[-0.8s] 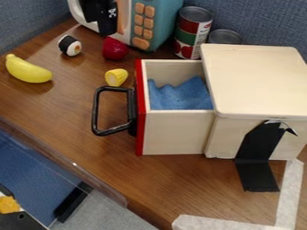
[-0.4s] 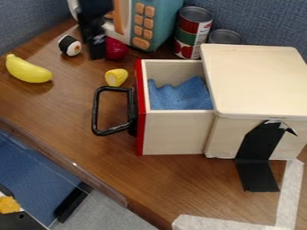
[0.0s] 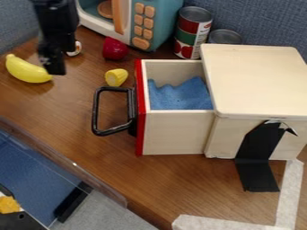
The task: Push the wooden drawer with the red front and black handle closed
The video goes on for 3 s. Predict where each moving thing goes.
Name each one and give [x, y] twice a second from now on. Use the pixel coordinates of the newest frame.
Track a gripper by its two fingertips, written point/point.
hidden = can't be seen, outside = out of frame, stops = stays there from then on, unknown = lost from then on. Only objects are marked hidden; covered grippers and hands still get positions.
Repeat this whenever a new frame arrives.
wooden drawer with red front and black handle: [174, 106] [174, 106] [175, 106] [187, 105] [209, 105] [227, 105] [236, 105]
black robot gripper: [57, 73]/[58, 67] [57, 106]/[59, 98] [77, 119]/[79, 111] [95, 129]/[98, 120] [119, 136]/[121, 127] [127, 128]/[129, 119] [120, 109]/[122, 100]

